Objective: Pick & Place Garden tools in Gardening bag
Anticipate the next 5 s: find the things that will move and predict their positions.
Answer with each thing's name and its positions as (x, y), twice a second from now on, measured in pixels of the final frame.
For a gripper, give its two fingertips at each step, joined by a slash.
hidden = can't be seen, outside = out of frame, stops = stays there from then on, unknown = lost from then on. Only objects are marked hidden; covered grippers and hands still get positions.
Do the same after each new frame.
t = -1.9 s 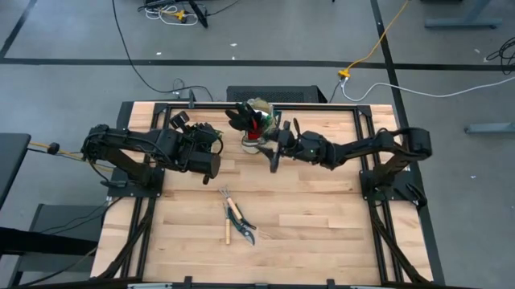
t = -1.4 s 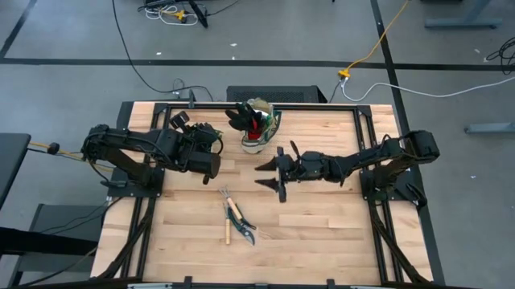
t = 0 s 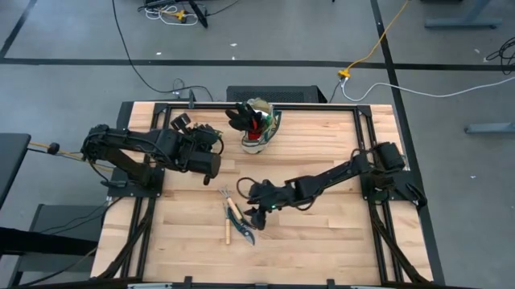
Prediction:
wooden-handled hand fork: (231, 203) (231, 203) (231, 203) (231, 203) (231, 203) (229, 204) (228, 203) (231, 195) (236, 177) (241, 156) (246, 137)
robot's right gripper: (244, 213)/(247, 203) (234, 207)/(238, 198) (233, 203)/(238, 194) (230, 207)/(234, 199) (228, 209)/(232, 201) (229, 209)/(232, 202) (231, 207)/(232, 204) (229, 200)/(230, 198) (232, 179)/(234, 177) (245, 156)/(247, 154) (257, 139)/(259, 137)

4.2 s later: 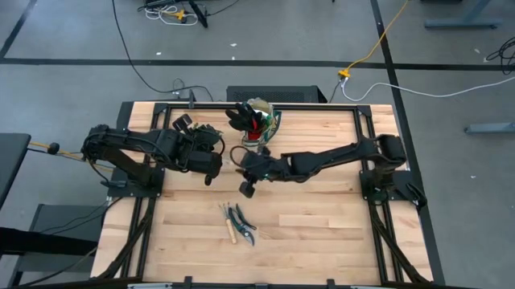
wooden-handled hand fork: (238, 167) (243, 148) (249, 129) (254, 112) (262, 105) (268, 97) (265, 94) (261, 95) (256, 97) stops
robot's right gripper: (236, 170)/(238, 167) (251, 149)/(253, 147) (260, 132)/(262, 129) (258, 123)/(260, 121) (267, 113)/(268, 111) (267, 105)/(268, 104) (264, 99)/(265, 98) (261, 102)/(262, 101) (255, 104)/(256, 102) stops

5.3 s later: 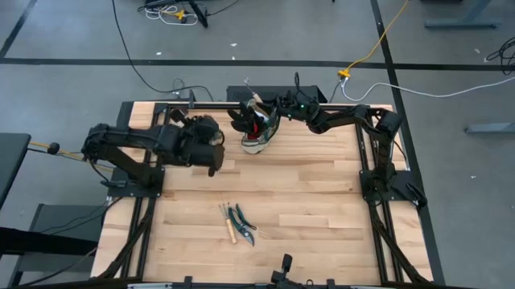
robot's left gripper: (207, 117)/(210, 119) (235, 104)/(236, 105) (241, 90)/(242, 90) (250, 90)/(250, 90) (248, 86)/(249, 87) (244, 85)/(248, 89) (243, 80)/(249, 86) (251, 86)/(254, 89) (251, 86)/(254, 88) (253, 88)/(255, 90) (259, 93)/(262, 96)

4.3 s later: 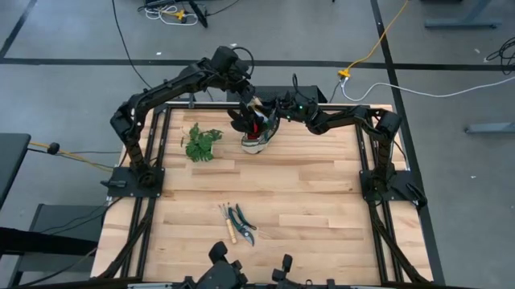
wooden-handled hand fork: (256, 99) (256, 100) (257, 101) (257, 103) (257, 106) (255, 109) (255, 112) (255, 114) hidden hidden hidden
robot's left gripper: (252, 87)/(254, 89) (256, 91)/(258, 93) (261, 94)/(263, 97) (262, 95)/(264, 98) (263, 101)/(265, 104) (260, 102)/(262, 105) (259, 104)/(262, 108) (258, 102)/(264, 111) (258, 98)/(264, 107) (252, 100)/(257, 110) (240, 111)/(244, 121)
robot's right gripper: (255, 106)/(257, 102) (257, 102)/(259, 99) (261, 100)/(263, 96) (262, 99)/(264, 96) (265, 105)/(267, 101) (272, 104)/(275, 100) (271, 106)/(273, 102) (271, 106)/(273, 102) (271, 107)/(273, 103) (268, 118)/(270, 114) (266, 132)/(267, 128)

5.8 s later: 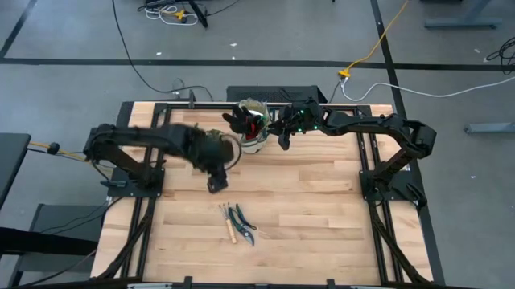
wooden-handled mini rake: (229, 223) (229, 223) (229, 223) (229, 223) (229, 223) (229, 223) (231, 222) (232, 221) (231, 211) (230, 191) (228, 167)
robot's left gripper: (222, 165)/(226, 177) (217, 193)/(224, 204) (215, 201)/(222, 211) (216, 201)/(222, 210) (217, 201)/(222, 208) (221, 203)/(223, 207) (222, 206)/(222, 206) (221, 206)/(221, 206) (219, 195)/(219, 195) (217, 174)/(218, 175) (222, 152)/(222, 152)

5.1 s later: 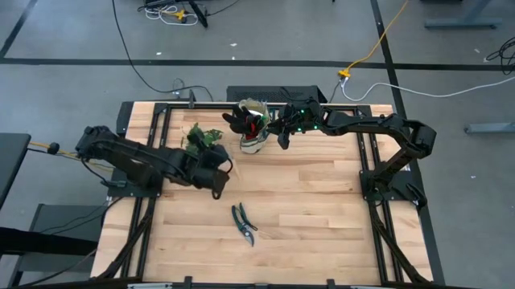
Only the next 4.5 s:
wooden-handled mini rake: (228, 162) (231, 139) (239, 120) (245, 107) (251, 97) (256, 98) (257, 101) (257, 106) (257, 111) hidden
robot's left gripper: (223, 147)/(223, 147) (222, 123)/(222, 124) (227, 101)/(227, 102) (227, 79)/(227, 79) (240, 74)/(240, 74) (247, 76)/(247, 76) (250, 79)/(250, 79) (254, 88)/(254, 88) (255, 95)/(255, 95) (257, 102)/(257, 102)
robot's right gripper: (266, 131)/(267, 126) (266, 131)/(267, 126) (266, 131)/(267, 126) (266, 129)/(268, 124) (264, 121)/(266, 116) (267, 112)/(270, 108) stops

